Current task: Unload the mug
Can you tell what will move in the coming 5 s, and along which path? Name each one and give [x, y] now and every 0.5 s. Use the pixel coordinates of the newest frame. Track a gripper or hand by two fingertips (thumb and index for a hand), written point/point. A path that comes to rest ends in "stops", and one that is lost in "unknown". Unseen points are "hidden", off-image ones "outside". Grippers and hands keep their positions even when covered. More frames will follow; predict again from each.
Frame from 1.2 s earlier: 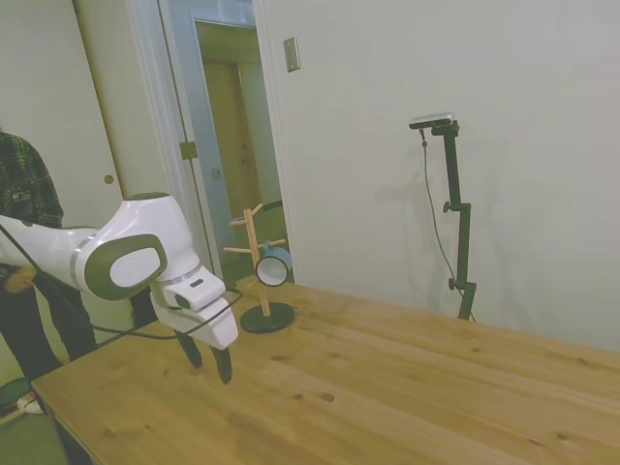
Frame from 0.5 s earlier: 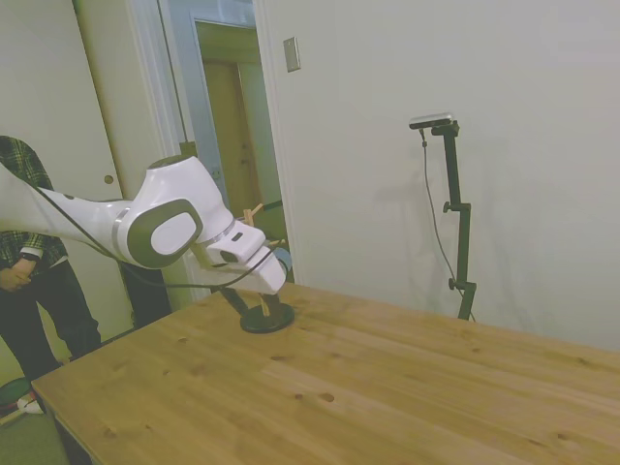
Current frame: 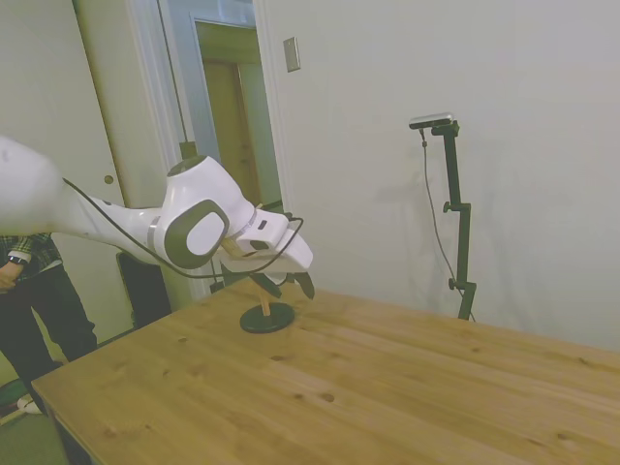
human hand on the left: [9, 278]/[10, 289] [14, 277]/[15, 287] [19, 275]/[20, 286] [22, 274]/[23, 285] outside outside outside outside outside [16, 283]/[15, 292] [17, 282]/[17, 291]
gripper: [312, 295]/[281, 294] [311, 287]/[282, 288] [305, 276]/[277, 279] [304, 270]/[277, 273] [308, 266]/[281, 270] [305, 265]/[284, 268] [297, 264]/[287, 265] [289, 266]/[288, 266] [285, 264]/[285, 264] [281, 255]/[281, 255] [282, 251]/[282, 251]

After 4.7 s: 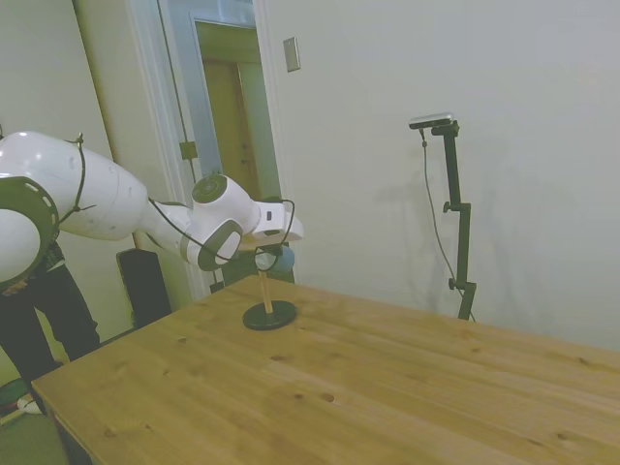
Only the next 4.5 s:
blue enamel mug: [275, 258] [285, 254] [295, 251] [307, 256] [312, 299] [306, 355] [304, 369] [302, 372] [300, 375] [299, 377]
gripper: [280, 253]/[280, 253] [286, 250]/[286, 250] [297, 240]/[296, 240] [321, 243]/[321, 243] [325, 305]/[324, 305] [321, 349]/[321, 348] [318, 358]/[318, 357] [315, 362]/[315, 362] [315, 369]/[314, 369] [321, 351]/[304, 343]

